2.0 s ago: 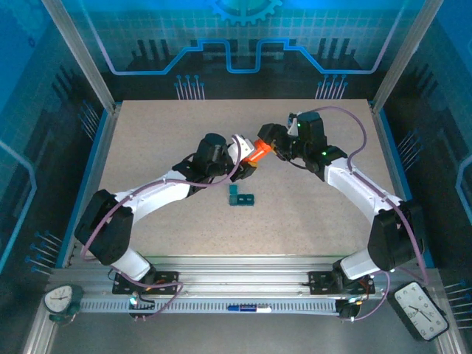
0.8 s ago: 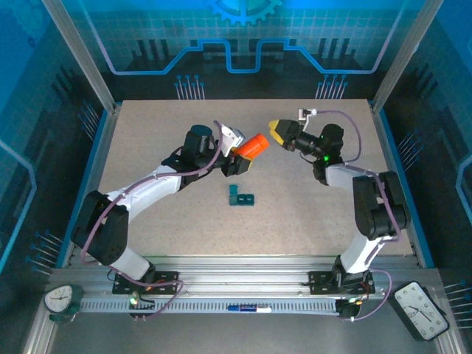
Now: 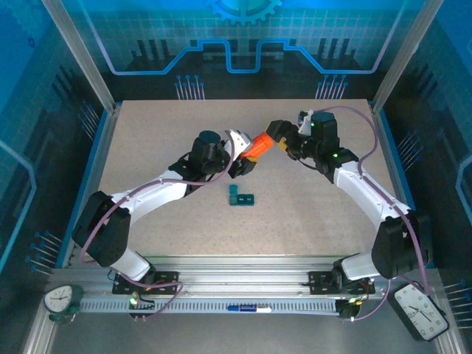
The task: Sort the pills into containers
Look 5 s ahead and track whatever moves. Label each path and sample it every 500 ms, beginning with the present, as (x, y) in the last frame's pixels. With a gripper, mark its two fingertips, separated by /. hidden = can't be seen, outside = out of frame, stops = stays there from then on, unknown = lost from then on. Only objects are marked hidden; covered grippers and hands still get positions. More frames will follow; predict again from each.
robot's right gripper: (266, 130)/(278, 142) (261, 133)/(270, 144) (262, 132)/(268, 139) (257, 128)/(265, 132) (257, 130)/(264, 130) (260, 132)/(265, 130) (264, 126)/(275, 125) (263, 124)/(277, 133) (255, 128)/(265, 134) (257, 131)/(264, 131) (260, 126)/(270, 123)

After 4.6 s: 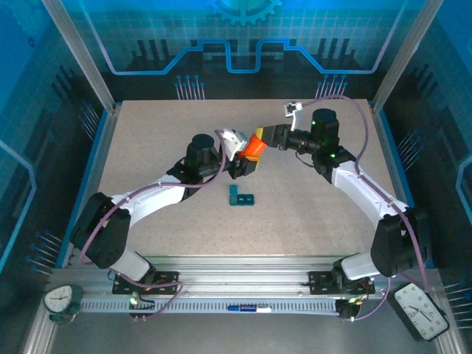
orange pill bottle: (253, 149) (252, 146) (251, 142) (253, 145) (252, 145) (251, 144) (248, 144) (246, 145) (243, 146) (242, 146) (240, 147)
orange bottle cap: (261, 136) (260, 134) (260, 131) (262, 133) (263, 131) (285, 125) (289, 164) (293, 188) (295, 203) (298, 215) (302, 219)
robot's left gripper: (250, 148)/(258, 159) (249, 146)/(256, 156) (246, 146)/(255, 156) (248, 147)/(256, 157) (248, 146)/(256, 156) (248, 147)/(255, 157) (246, 148)/(253, 158) (243, 149)/(250, 159) (240, 150)/(248, 159) stops
robot's right gripper: (258, 131)/(264, 130) (262, 123)/(273, 121) (260, 122)/(276, 129) (255, 128)/(266, 133) (258, 127)/(265, 128) (279, 120)/(285, 119) (287, 168)/(296, 170) (289, 185)/(299, 187) (293, 199)/(303, 201) (295, 210)/(308, 213) (295, 212)/(312, 215)

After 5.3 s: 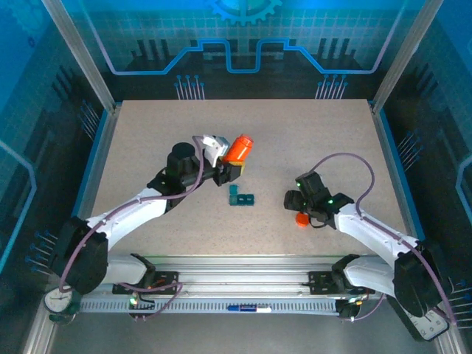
orange pill bottle: (237, 150) (232, 165) (226, 179) (220, 193) (221, 195) (221, 195) (221, 195) (221, 198) (222, 201) (224, 203) (224, 204)
robot's left gripper: (235, 154)/(243, 164) (221, 172)/(230, 180) (216, 192)/(225, 199) (216, 199)/(226, 206) (217, 202)/(227, 208) (217, 202)/(227, 208) (217, 202)/(227, 208) (217, 203)/(227, 209) (215, 210)/(225, 216) stops
robot's right gripper: (290, 200)/(308, 203) (274, 193)/(292, 193) (258, 187)/(274, 187) (252, 184)/(264, 183) (252, 186)/(260, 185) (251, 190)/(259, 189) (251, 194)/(259, 193) (249, 190)/(264, 188) (251, 195)/(266, 192) (250, 197)/(265, 194) (249, 201)/(263, 198)

